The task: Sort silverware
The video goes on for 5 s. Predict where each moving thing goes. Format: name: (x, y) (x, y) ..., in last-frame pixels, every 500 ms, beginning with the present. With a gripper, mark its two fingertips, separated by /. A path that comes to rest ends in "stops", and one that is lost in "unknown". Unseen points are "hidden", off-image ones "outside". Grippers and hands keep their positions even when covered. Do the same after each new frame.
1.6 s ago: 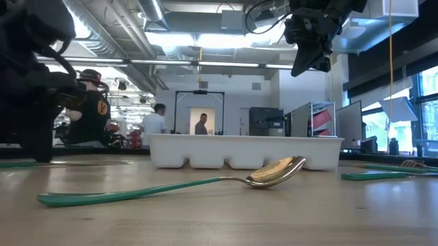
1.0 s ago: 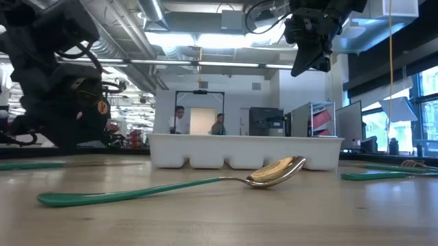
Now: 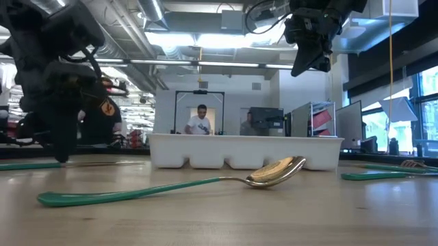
green-handled gold knife: (70, 165) (60, 164) (51, 163) (48, 163) (48, 162) (53, 157) (68, 121) (150, 99) (170, 122) hidden hidden
robot's left gripper: (66, 162)/(72, 155) (55, 173)/(60, 170) (11, 167)/(14, 167) (21, 167)/(24, 167) (25, 166)/(27, 166) (34, 164)/(35, 164) (79, 125)/(81, 124) (174, 89)/(176, 86) (174, 130)/(176, 128) (172, 133)/(179, 125) (207, 57)/(208, 46)

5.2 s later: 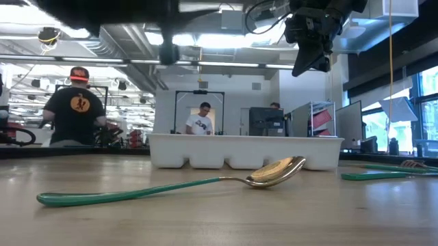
green-handled gold spoon: (174, 184) (174, 184) (174, 184) (174, 184) (184, 181) (198, 176) (205, 174) (213, 170) (231, 158) (242, 143) (226, 112)
robot's left gripper: (220, 11)/outside (218, 25)/(222, 12) (253, 79)/(261, 66) (216, 127)/(222, 118) (216, 178)/(222, 174) (221, 173)/(226, 172) (234, 160)/(239, 159) (226, 171)/(230, 173) (227, 175)/(228, 175) (277, 128)/(278, 128) (244, 99)/(245, 98)
robot's right gripper: (293, 75)/(293, 75) (300, 74)/(300, 74) (332, 54)/(332, 54) (354, 29)/(354, 29) stops

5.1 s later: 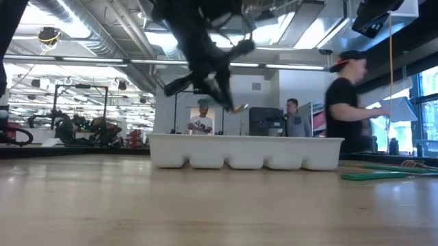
green-handled gold spoon: (223, 106) (211, 127) hidden hidden hidden hidden hidden hidden hidden hidden hidden
robot's left gripper: (230, 110)/(231, 110) (215, 130)/(216, 130) (211, 145)/(217, 143) (217, 112)/(224, 109) (212, 65)/(216, 61) (202, 75)/(206, 72) (193, 81)/(196, 79) (190, 83)/(193, 81) stops
robot's right gripper: (355, 29)/(354, 29) (354, 29)/(354, 30) (354, 29)/(354, 30) (359, 37)/(359, 38) (388, 71)/(388, 71) (409, 105)/(409, 105) (414, 137)/(414, 137) (418, 145)/(430, 143) (436, 177)/outside outside (430, 169)/(432, 169)

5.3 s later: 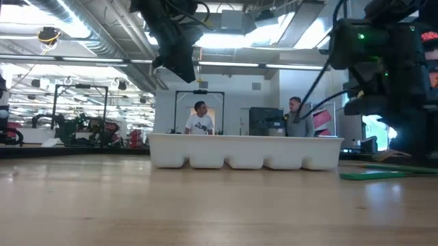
green-handled gold fork: (413, 158) (413, 100) (285, 90) (268, 126) hidden hidden hidden hidden hidden hidden hidden
robot's left gripper: (190, 83)/(193, 81) (190, 83)/(193, 81) (182, 77)/(185, 75) (177, 62)/(180, 59) (177, 62)/(181, 59) (177, 62)/(180, 59) (177, 62)/(180, 59) (194, 60)/(196, 56) (227, 117)/(225, 118) (238, 138)/(235, 140) (247, 133)/(245, 136)
robot's right gripper: (420, 161)/(422, 161) (383, 111)/(384, 112) (280, 91)/(281, 92) (264, 128)/(265, 129) (266, 148)/(267, 148) (261, 142)/(266, 148) (265, 103)/(269, 110) (278, 69)/(282, 77) (277, 50)/(280, 58) (279, 56)/(282, 63) (279, 56)/(282, 63)

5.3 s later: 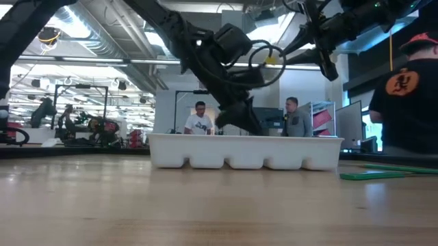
green-handled gold knife: (387, 168) (387, 168) (387, 168) (387, 168) (387, 168) (387, 168) (387, 168) (384, 155) (366, 131) (292, 97) (203, 92)
robot's left gripper: (260, 131)/(260, 134) (259, 104)/(261, 105) (207, 62)/(209, 60) (195, 58)/(197, 55) (195, 58)/(197, 55) (195, 58)/(197, 55) (195, 58)/(197, 55) (195, 58)/(197, 55) (191, 61)/(193, 59) (173, 73)/(174, 72) (170, 76)/(172, 74)
robot's right gripper: (279, 56)/(282, 64) (288, 55)/(291, 62) (350, 80)/(356, 84) (366, 131)/(373, 133) (362, 153)/(368, 153) (362, 169)/(367, 169) (370, 171)/(371, 171) (362, 157)/(364, 157) (362, 132)/(363, 132) (285, 95)/(287, 96) (202, 86)/(204, 88)

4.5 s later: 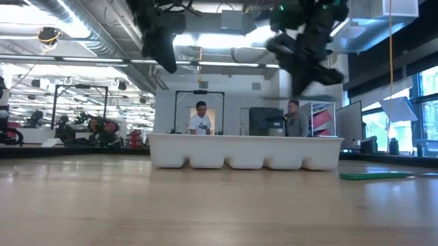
green-handled gold knife: (298, 98) (209, 93) (190, 125) hidden hidden hidden hidden hidden hidden hidden hidden
robot's left gripper: (173, 73)/(175, 71) (170, 76)/(172, 74) (169, 75)/(171, 73) (168, 74)/(171, 73) (168, 75)/(171, 73) (172, 71)/(174, 69) (218, 36)/(220, 31) (298, 29)/(301, 21) (305, 48)/(309, 41) (302, 52)/(306, 45) (302, 51)/(307, 44)
robot's right gripper: (294, 98)/(296, 99) (205, 84)/(206, 86) (186, 114)/(188, 116) (186, 128)/(188, 130) (183, 128)/(190, 136) (203, 69)/(208, 77) outside/(273, 5) (324, 5)/(327, 13) (427, 68)/(427, 74) outside/(433, 117) outside

